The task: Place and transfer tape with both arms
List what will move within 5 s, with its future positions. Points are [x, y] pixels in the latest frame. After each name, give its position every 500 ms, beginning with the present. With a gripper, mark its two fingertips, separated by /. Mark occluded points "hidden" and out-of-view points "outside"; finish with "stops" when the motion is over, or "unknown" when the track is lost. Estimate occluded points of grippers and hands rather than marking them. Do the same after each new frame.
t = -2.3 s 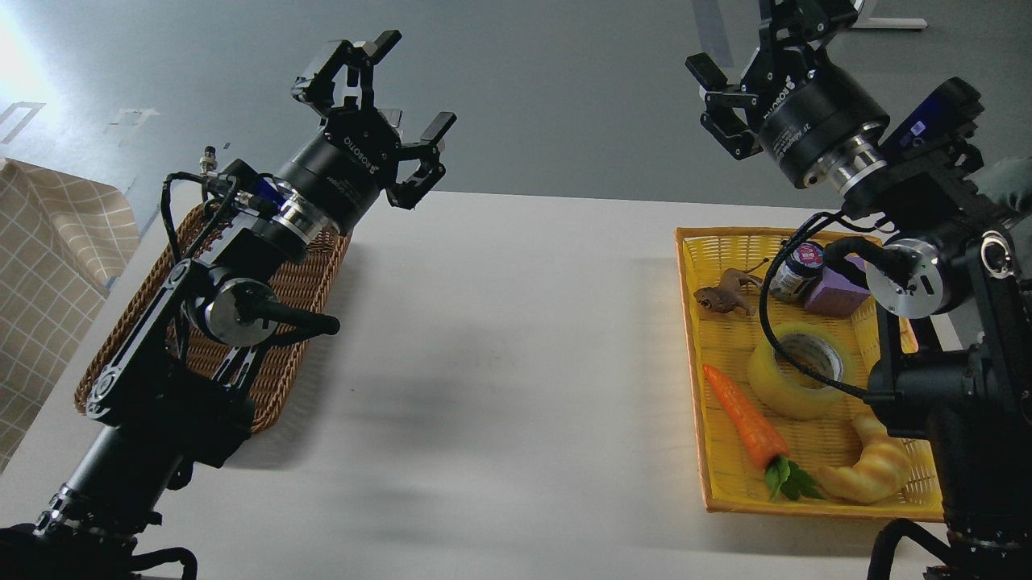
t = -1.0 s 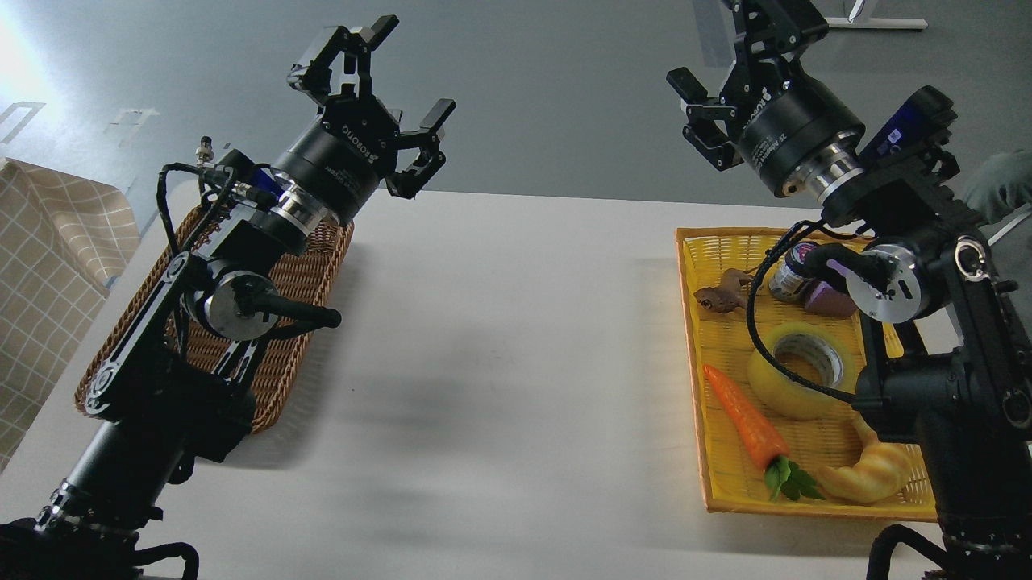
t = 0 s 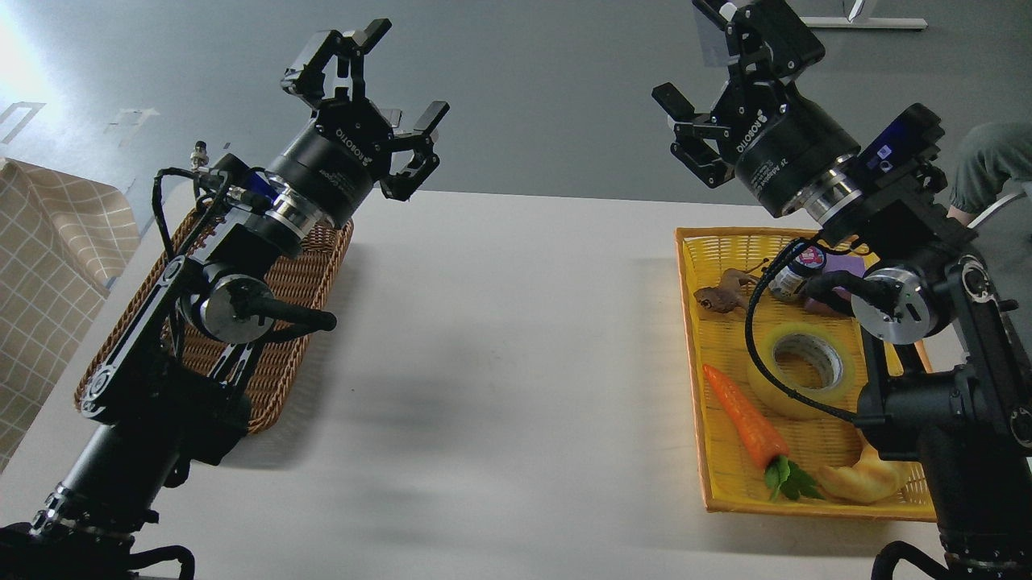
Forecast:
robot's left gripper: [382, 23]/[438, 99] [379, 26]/[434, 101] [383, 27]/[438, 103] [383, 26]/[438, 101] [379, 25]/[435, 101] [384, 30]/[439, 105] [387, 19]/[446, 96] [387, 19]/[446, 96] [390, 26]/[449, 102] stops
robot's right gripper: outside/[660, 81] outside/[650, 79] outside/[660, 63] outside/[657, 71] outside/[675, 53] outside/[689, 68] outside/[737, 48] outside/[732, 45] outside/[729, 49] outside/[793, 39] [792, 59]/[798, 110]

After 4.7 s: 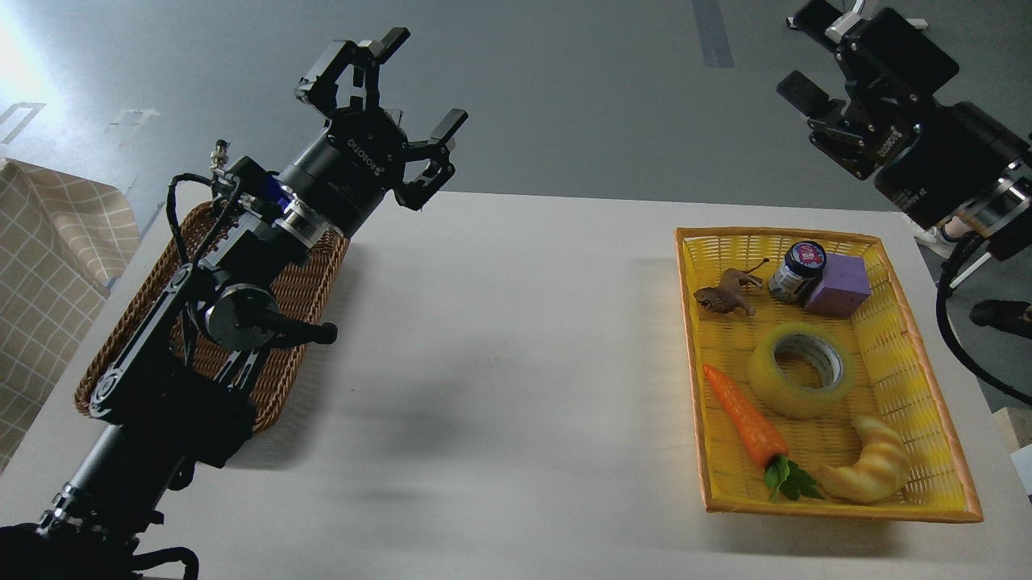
robot's right gripper: [811, 1]/[786, 71] [814, 55]/[825, 102] [876, 30]/[865, 89] [837, 108]/[886, 130] [850, 183]/[920, 190] [872, 220]/[942, 230] [887, 254]/[954, 270] [867, 295]/[929, 314] [836, 321]/[898, 329] [831, 341]/[888, 347] [827, 354]/[874, 358]

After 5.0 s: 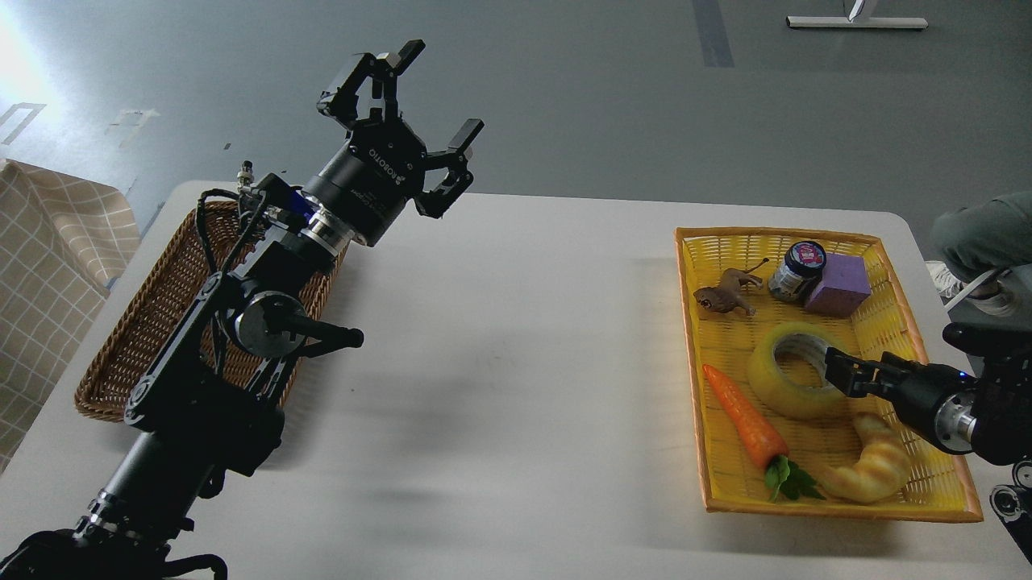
yellow tape roll: [800, 371] [800, 371] [800, 371] [800, 371] [800, 371] [800, 368] [768, 306] [699, 211] [584, 209] [533, 278] [517, 317]
robot's left gripper: [416, 45]/[472, 117] [414, 44]/[470, 116] [414, 43]/[470, 116] [413, 45]/[468, 117] [413, 43]/[468, 116] [413, 46]/[468, 118] [414, 53]/[468, 124] [412, 48]/[467, 120] [402, 42]/[457, 115] [384, 40]/[440, 113] [383, 43]/[438, 115]
robot's right gripper: [827, 354]/[875, 358] [817, 348]/[864, 352] [822, 357]/[853, 359] [817, 356]/[848, 358] [825, 359]/[845, 361] [828, 357]/[839, 358] [849, 284]/[861, 284] [777, 131]/[789, 130] [600, 180]/[612, 177] [552, 263]/[562, 259] [535, 296]/[546, 291]

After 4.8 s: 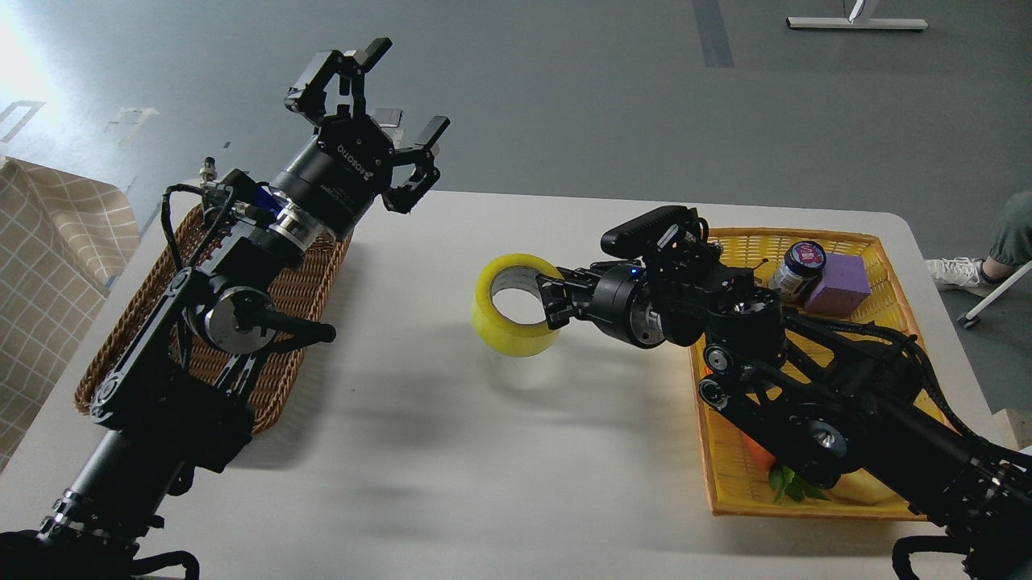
yellow tape roll: [521, 304] [510, 343] [524, 343] stops
robot's left gripper: [383, 43]/[438, 115] [377, 39]/[433, 111] [370, 36]/[427, 108] [365, 34]/[421, 108] [365, 39]/[421, 112] [373, 49]/[426, 121] [369, 59]/[427, 127] [357, 64]/[415, 130] [361, 52]/[405, 117] [488, 121]/[463, 158] [522, 195]/[470, 192]
robot's right gripper: [538, 286]/[548, 281] [528, 323]/[538, 318] [534, 328]/[559, 317] [526, 301]/[580, 283] [501, 119]/[566, 118] [609, 23]/[617, 78] outside/[698, 69] outside/[782, 56] outside/[803, 64] outside/[801, 42] outside

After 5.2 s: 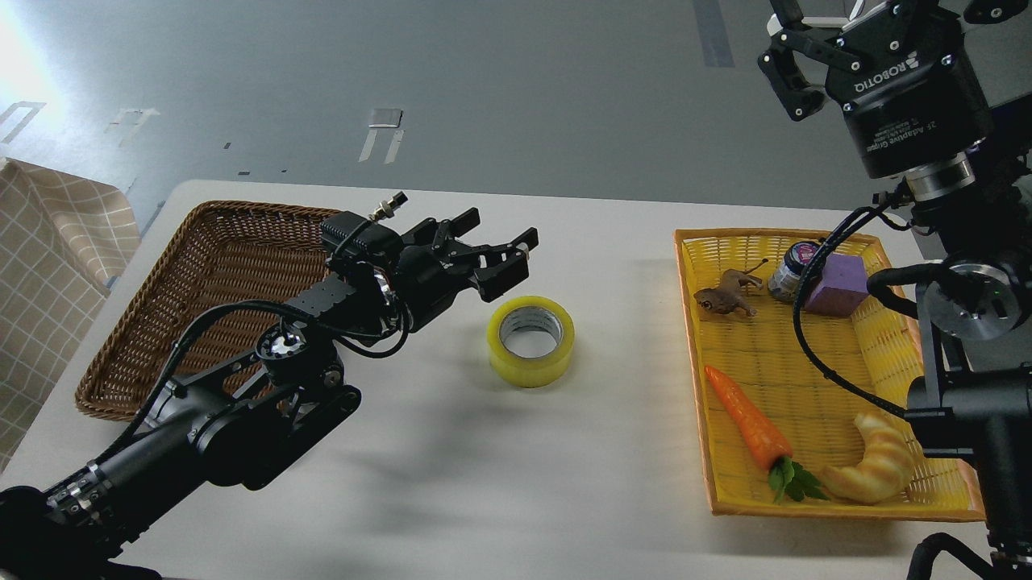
yellow tape roll: [531, 342] [531, 342] [531, 342] [531, 342] [531, 342] [529, 341] [523, 333] [521, 300] [472, 241] [384, 203] [251, 245]
robot's left gripper: [535, 234]/[481, 216] [542, 298]/[491, 271] [527, 304]/[476, 281] [542, 299]/[492, 285] [541, 327]/[491, 306] [526, 322]/[504, 311] [509, 316]/[504, 313] [516, 286]/[512, 284] [486, 236]/[482, 233] [356, 164]/[351, 161] [213, 220]/[207, 217]
robot's right gripper: outside outside outside outside outside outside outside/[790, 6] outside/[789, 14] outside/[789, 21] stops

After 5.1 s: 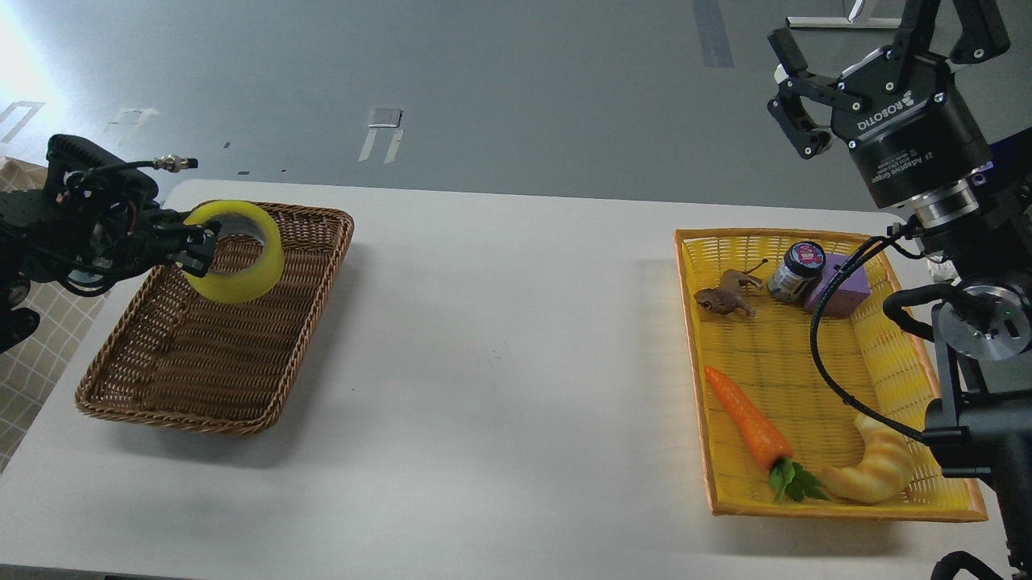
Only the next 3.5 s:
yellow tape roll: [231, 251] [224, 298] [221, 295] stops
robot's left gripper: [209, 234]/[203, 231] [199, 276]/[191, 272] [210, 278]/[181, 265] [213, 266]/[162, 246] [249, 81]/[208, 111] outside/[384, 20] outside/[479, 45] outside/[423, 39]
robot's right gripper: outside/[783, 25] outside/[777, 40] outside/[779, 52] outside/[778, 55] outside/[780, 52] outside/[787, 46] outside/[798, 50] outside/[732, 29]

